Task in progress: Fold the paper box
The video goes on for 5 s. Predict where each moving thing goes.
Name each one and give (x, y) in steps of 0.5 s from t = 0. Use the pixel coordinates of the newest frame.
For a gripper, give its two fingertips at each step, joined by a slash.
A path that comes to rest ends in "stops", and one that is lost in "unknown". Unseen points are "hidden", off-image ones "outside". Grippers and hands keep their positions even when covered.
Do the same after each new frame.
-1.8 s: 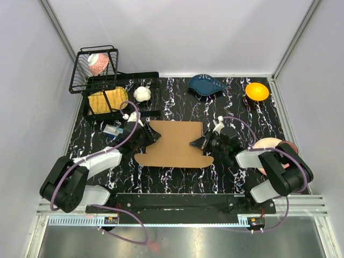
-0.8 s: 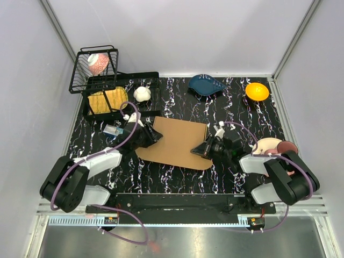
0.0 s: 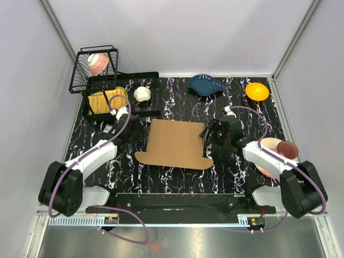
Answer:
robot's left gripper: (136, 135)/(146, 130) (142, 134)/(151, 129) (151, 130)/(154, 128) (151, 132)/(155, 129) (144, 131)/(155, 126) (149, 147)/(158, 142) (141, 132)/(152, 127) (122, 136)/(135, 130) (113, 143)/(126, 136) (114, 147)/(126, 140) (114, 148)/(127, 141)
robot's right gripper: (200, 135)/(210, 138) (197, 134)/(205, 137) (198, 132)/(201, 134) (199, 135)/(205, 137) (200, 135)/(211, 138) (198, 154)/(205, 157) (204, 139)/(217, 140) (188, 150)/(204, 139) (176, 174)/(185, 158) (181, 178)/(186, 165) (183, 172)/(186, 162)

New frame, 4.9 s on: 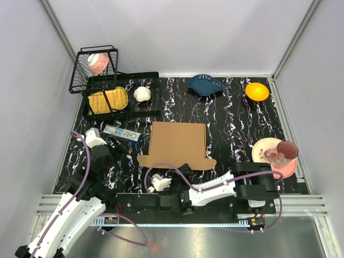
brown cardboard box: (177, 146) (172, 148) (167, 150) (161, 152) (163, 150) (164, 141) (169, 135) stops
robot's left gripper: (114, 148)/(127, 141) (114, 148)/(127, 141) (108, 139)/(120, 132) (99, 132)/(113, 124) (101, 133)/(115, 125) (110, 135)/(124, 128) (115, 132)/(129, 125) (113, 127)/(127, 120) (112, 120)/(126, 113) (113, 120)/(127, 113) (110, 108)/(126, 101)
robot's right gripper: (182, 174)/(186, 163) (184, 163)/(185, 161) (186, 159)/(186, 159) (179, 161)/(179, 161) (187, 149)/(187, 149) (179, 143)/(179, 143) (176, 124)/(176, 124) (180, 126)/(182, 123) (182, 128)/(188, 119) (178, 118)/(186, 108) (199, 132)/(209, 122)

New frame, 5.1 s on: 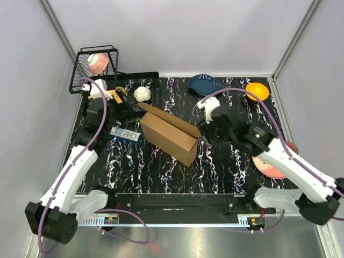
brown cardboard box: (170, 135) (170, 135) (170, 135) (170, 135) (171, 134) (172, 133) (177, 129) stops
robot's left gripper: (113, 103)/(129, 98) (119, 90)/(136, 87) (119, 93)/(136, 91) (120, 93)/(136, 91) (123, 92)/(140, 92) (129, 96)/(145, 103) (138, 97)/(150, 106) (147, 83)/(157, 95) (143, 88)/(152, 100) (139, 85)/(147, 98) (143, 95)/(151, 107)
robot's right gripper: (202, 135)/(213, 127) (203, 136)/(215, 128) (199, 139)/(208, 132) (204, 135)/(207, 133) (206, 134)/(206, 134) (206, 134)/(206, 134) (209, 136)/(209, 136) (208, 133)/(208, 133) stops

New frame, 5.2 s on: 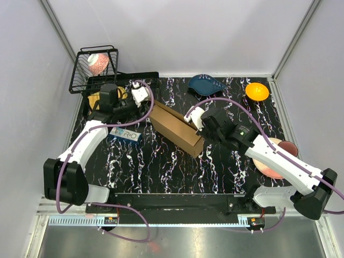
brown cardboard box: (176, 128) (176, 129) (176, 129) (176, 129) (176, 129) (175, 129) (177, 131) (180, 132) (183, 132) (185, 132) (186, 132)
robot's left gripper: (146, 96)/(152, 108) (148, 93)/(154, 103) (151, 99)/(152, 100) (152, 98)/(154, 102) (155, 99)/(155, 99) (151, 103)/(151, 103) (151, 111)/(151, 111) (152, 116)/(152, 116) (154, 121)/(154, 121) (156, 122)/(156, 122) (157, 121)/(157, 121)
robot's right gripper: (209, 133)/(209, 133) (208, 132)/(208, 132) (208, 133)/(208, 133) (208, 133)/(208, 133) (208, 132)/(208, 132) (208, 132)/(208, 132) (210, 133)/(210, 133) (210, 130)/(210, 130) (212, 126)/(212, 126) (213, 123)/(213, 123) (214, 120)/(214, 120)

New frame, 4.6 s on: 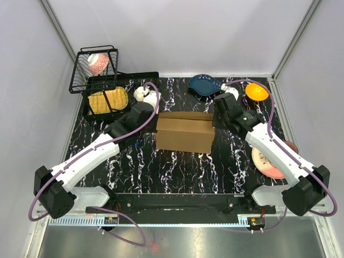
brown cardboard box: (185, 132) (186, 132) (185, 132) (184, 132) (183, 130) (181, 129) (180, 130) (179, 130) (178, 130) (177, 132) (177, 133)
robot's left gripper: (157, 122)/(157, 122) (157, 122)/(157, 122) (156, 121)/(156, 121) (155, 122)/(155, 122) (155, 117)/(155, 117) (155, 113)/(155, 113) (152, 115)/(152, 115) (151, 113)/(151, 113) (149, 117)/(149, 117) (147, 118)/(147, 118) (146, 120)/(146, 120)
robot's right gripper: (214, 122)/(214, 122) (214, 120)/(214, 120) (214, 120)/(214, 120) (213, 119)/(213, 119) (213, 119)/(213, 119) (213, 119)/(213, 119) (211, 120)/(211, 120) (210, 120)/(210, 120) (208, 121)/(208, 121) stops

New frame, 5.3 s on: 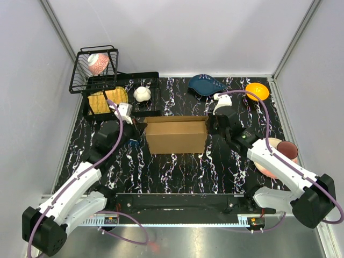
brown cardboard box: (176, 134) (178, 134) (179, 134) (181, 133) (182, 134) stops
robot's left gripper: (147, 124)/(147, 124) (152, 123)/(152, 123) (152, 122)/(152, 122) (152, 123)/(152, 123) (154, 122)/(154, 122) (155, 123)/(155, 123) (155, 123)/(155, 123) (157, 123)/(157, 123) (153, 128)/(157, 128) (145, 136)/(153, 137) (143, 123)/(152, 124)
robot's right gripper: (206, 123)/(206, 123) (209, 122)/(209, 122) (210, 122)/(210, 122) (210, 123)/(210, 123) (209, 130)/(214, 130) (215, 124)/(220, 123) (216, 121)/(216, 121) stops

